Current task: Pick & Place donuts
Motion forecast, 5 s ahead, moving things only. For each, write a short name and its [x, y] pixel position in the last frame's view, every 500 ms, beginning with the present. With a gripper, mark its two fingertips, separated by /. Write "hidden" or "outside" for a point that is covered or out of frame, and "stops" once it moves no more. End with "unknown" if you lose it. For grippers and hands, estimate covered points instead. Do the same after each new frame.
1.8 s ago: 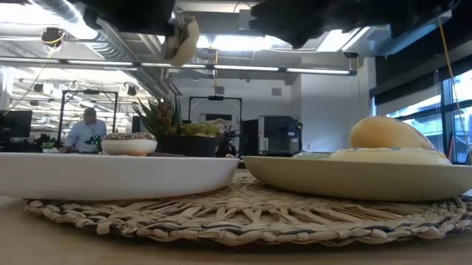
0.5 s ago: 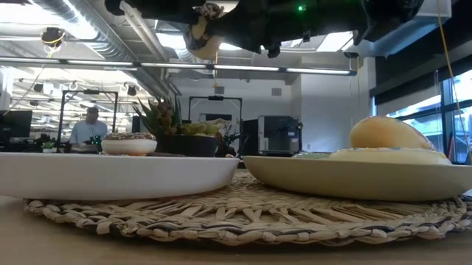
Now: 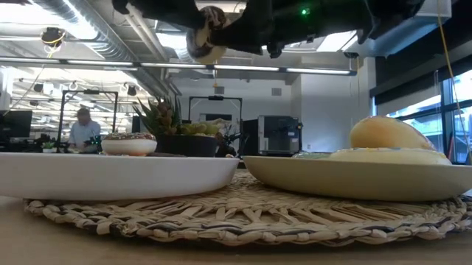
chocolate donut with pink drizzle: [207, 35] [262, 46] [278, 74] [295, 102] [301, 121] [295, 124] [292, 123] [291, 119] [286, 128] [298, 132] [294, 132]
robot's left gripper: [198, 24]/[203, 24] [185, 6]/[194, 2] [188, 11]/[197, 7] [189, 14]/[199, 8] [190, 15]/[199, 9] [190, 15]/[199, 9] [191, 15]/[200, 10] stops
robot's right gripper: [214, 40]/[215, 41] [275, 39]/[273, 42] [328, 72]/[325, 78] [326, 99]/[325, 106] [311, 103]/[311, 109] [309, 103]/[310, 109] [307, 103]/[307, 109] [305, 100]/[306, 106] [303, 111]/[303, 118] [320, 114]/[318, 121] [315, 96]/[309, 128]

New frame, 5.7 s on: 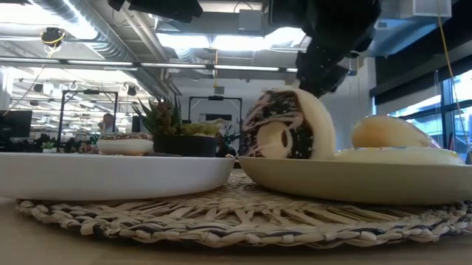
chocolate donut with pink drizzle: [288, 132] [282, 133] [276, 134] [290, 130] [304, 132] [282, 135] [276, 138] [293, 139] [310, 139] stops
robot's left gripper: [192, 19]/[201, 14] [193, 28]/[199, 22] [194, 102]/[192, 81] [243, 111]/[251, 96] [274, 106]/[285, 95] [269, 105]/[277, 95] [184, 122]/[184, 114] [240, 129]/[249, 123] [286, 125]/[298, 118] [275, 146]/[284, 138] [237, 83]/[240, 77]
robot's right gripper: [304, 80]/[298, 103] [323, 86]/[322, 90] [308, 82]/[304, 86] [320, 75]/[316, 80] [327, 79]/[322, 83] [328, 82]/[322, 84] [327, 84]/[322, 84] [325, 82]/[320, 83] [329, 83]/[323, 84] [330, 84]/[323, 85] [355, 80]/[350, 81]

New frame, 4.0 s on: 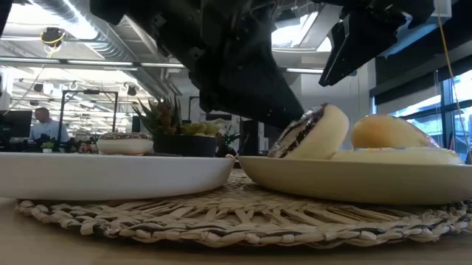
robot's left gripper: [286, 125]/[298, 118] [275, 146]/[284, 138] [237, 83]/[240, 77] [192, 89]/[195, 86] [162, 55]/[158, 44] [142, 52]/[135, 39] [131, 46]/[123, 34] [128, 61]/[122, 50] [131, 72]/[128, 65] stops
robot's right gripper: [329, 83]/[323, 84] [330, 84]/[323, 85] [355, 80]/[350, 81] [382, 85]/[375, 88] [388, 60]/[377, 69] [382, 62]/[370, 72] [391, 57]/[379, 68] [392, 55]/[379, 67] [374, 66]/[370, 74] [370, 76]/[371, 79] [370, 76]/[371, 78]

